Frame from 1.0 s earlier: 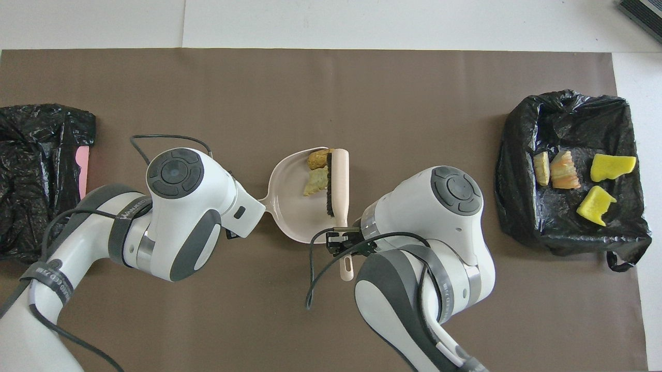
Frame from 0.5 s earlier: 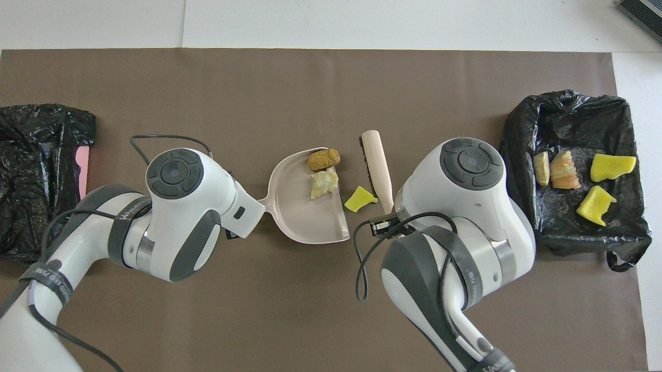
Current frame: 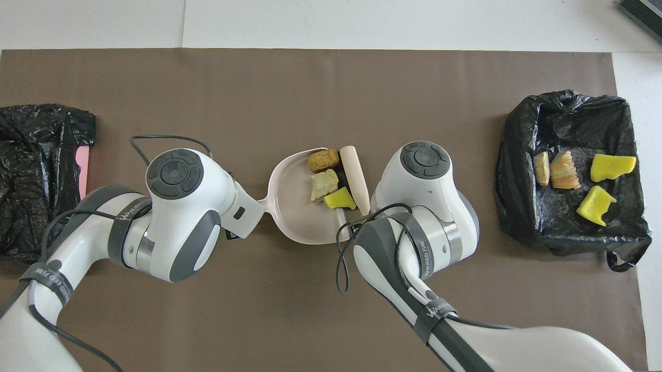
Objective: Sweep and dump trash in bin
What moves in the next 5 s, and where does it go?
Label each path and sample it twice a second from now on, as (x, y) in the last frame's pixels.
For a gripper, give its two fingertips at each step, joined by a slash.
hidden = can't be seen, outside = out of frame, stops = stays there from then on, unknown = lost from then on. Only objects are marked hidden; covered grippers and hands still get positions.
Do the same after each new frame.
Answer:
beige dustpan: (300, 197) (296, 197) (281, 193) (214, 181) (140, 179) (33, 177) hidden hidden hidden hidden hidden
beige hand brush: (364, 207) (332, 215) (357, 227) (356, 258) (345, 290) (340, 306) stops
brown food nugget: (323, 159) (297, 170) (282, 164) (220, 151) (145, 146) (53, 143) hidden hidden (4, 159) (2, 146) (2, 146)
pale food scrap: (324, 183) (300, 190) (283, 185) (220, 173) (146, 170) (58, 168) hidden hidden (14, 176) (31, 162) (31, 162)
yellow sponge piece: (339, 198) (306, 211) (287, 206) (223, 195) (151, 194) (42, 194) hidden hidden hidden hidden hidden
robot's left gripper: (241, 216)/(239, 203) (240, 216)/(238, 202) (221, 206)/(220, 192) (127, 191)/(126, 176) (1, 205)/outside outside outside outside outside outside outside
robot's right gripper: (375, 237)/(365, 239) (340, 250)/(330, 252) (364, 268)/(352, 269) (361, 310)/(348, 310) (347, 342)/(336, 342) (348, 347)/(336, 347) (357, 339)/(323, 339) (385, 280)/(343, 275) (437, 235)/(393, 229) (520, 205)/(470, 200) (593, 186)/(538, 175)

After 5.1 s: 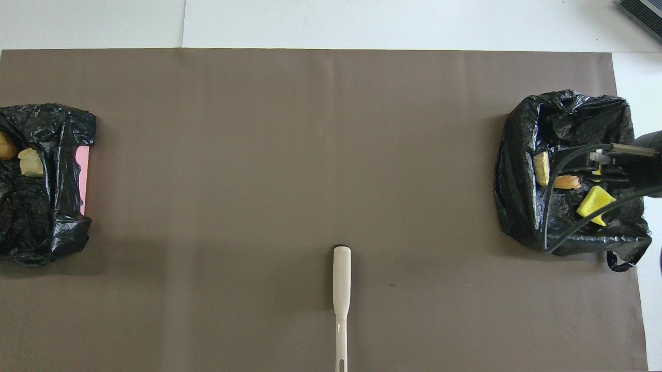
beige dustpan: hidden hidden (120, 106) (227, 101) (298, 115) (332, 129) stops
robot's left gripper: outside outside (72, 158)/(56, 148) (230, 154)/(215, 151) (312, 173)/(298, 171) (339, 173)/(326, 173) (339, 158)/(303, 158) (254, 144)/(207, 138) (120, 166)/(61, 155) (57, 173)/outside (67, 173)/(3, 161)
robot's right gripper: (613, 181)/(556, 169) (623, 185)/(564, 175) (639, 189)/(578, 180) (650, 179)/(589, 173) stops

